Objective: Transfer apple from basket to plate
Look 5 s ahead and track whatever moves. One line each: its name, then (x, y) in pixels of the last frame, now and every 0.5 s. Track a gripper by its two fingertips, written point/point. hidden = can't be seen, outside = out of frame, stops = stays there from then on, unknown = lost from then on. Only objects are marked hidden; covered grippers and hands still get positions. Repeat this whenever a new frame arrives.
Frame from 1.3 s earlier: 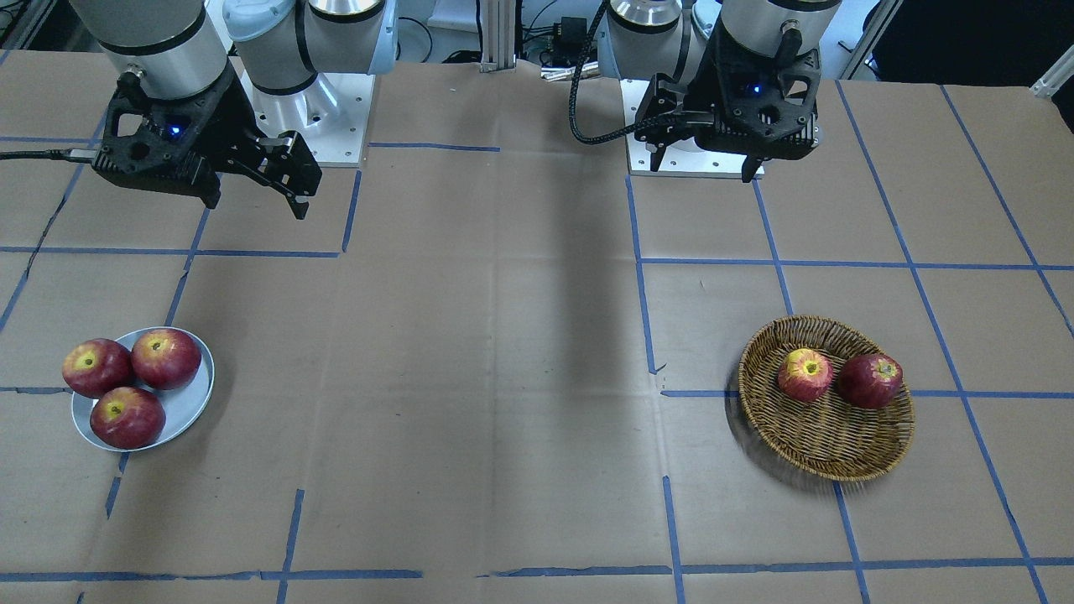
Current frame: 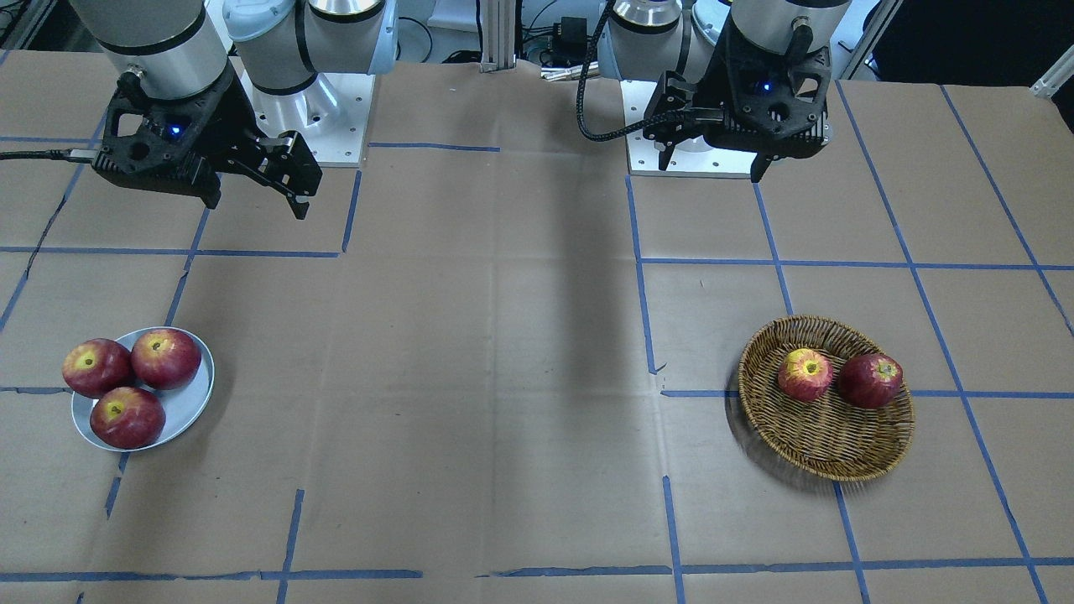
red-yellow apple: (805, 374) (805, 374) (805, 374) (805, 374) (805, 374) (805, 374) (805, 374) (805, 374) (805, 374) (782, 371) (703, 360)
robot's left gripper: (748, 178)/(665, 166) (799, 206)/(717, 188) (842, 285)/(772, 261) (846, 347)/(783, 322) (836, 376)/(777, 350) (830, 385)/(773, 359) (825, 386)/(770, 360) (823, 386)/(770, 363) (813, 390)/(779, 374) (829, 391)/(793, 375) (771, 371)/(732, 358)

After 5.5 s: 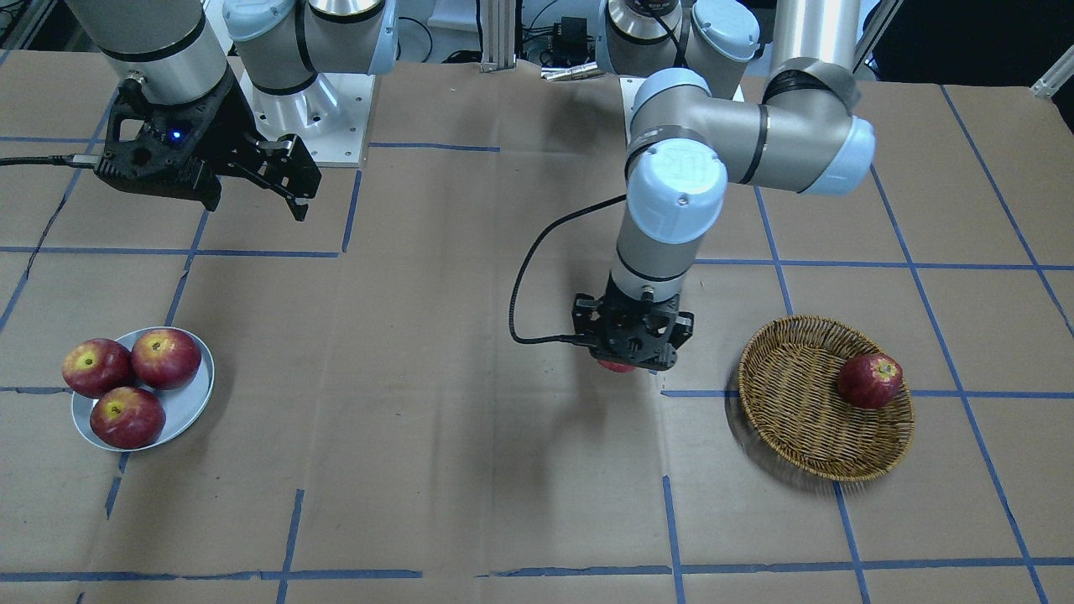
red-yellow apple: (621, 349) (558, 359) (495, 369) (492, 373) (491, 377) (490, 381) (490, 381) (490, 381) (490, 381) (490, 381) hidden
robot's left gripper: (639, 356)/(601, 348) (545, 370)/(508, 364) (514, 379)/(479, 372) (511, 386)/(477, 379) (510, 388)/(476, 381) (513, 388)/(469, 380) (523, 379)/(461, 366) (603, 327)/(526, 311) (707, 245)/(621, 223) (727, 229)/(644, 207) (743, 237)/(659, 217)
robot's right gripper: (303, 213)/(224, 205) (303, 213)/(224, 205) (304, 213)/(225, 205) (303, 212)/(223, 206) (304, 212)/(223, 207) (305, 212)/(224, 207) (305, 212)/(225, 207) (307, 218)/(228, 213) (343, 250)/(265, 245) (445, 316)/(374, 310) (506, 365)/(441, 359)

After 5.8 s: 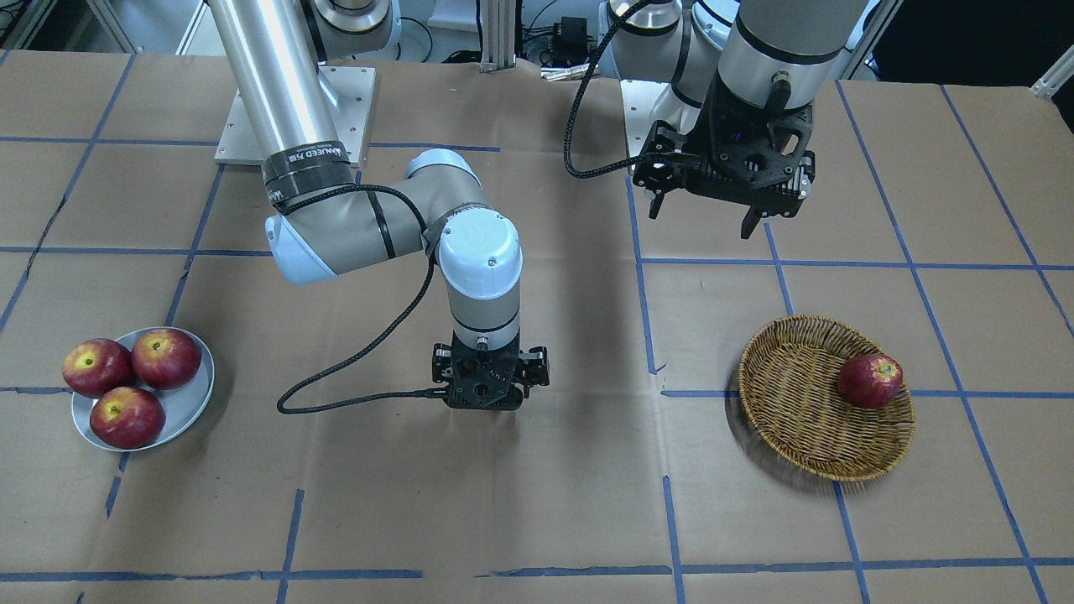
red-yellow apple: hidden (489, 381) (485, 382) (427, 376) (287, 360) (146, 344) (78, 344) (87, 363) (95, 367) stops
robot's right gripper: (523, 385)/(464, 383) (518, 378)/(463, 376) (513, 390)/(476, 389) (472, 364)/(429, 363) (302, 343)/(252, 346) (149, 326)/(99, 333) (123, 343)/(78, 352) (129, 361)/(87, 370) (139, 358)/(96, 367) (145, 350)/(76, 364) (124, 337)/(43, 352)

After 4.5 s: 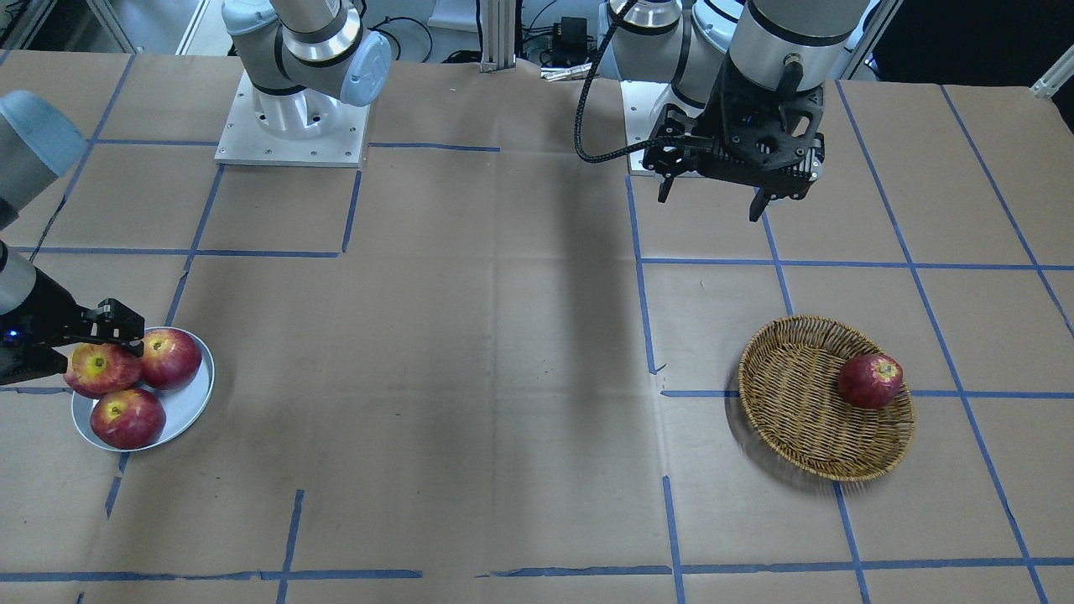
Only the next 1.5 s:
robot's right gripper: (145, 350)/(76, 364) (124, 337)/(43, 352) (171, 276)/(83, 285) (287, 212)/(203, 211)

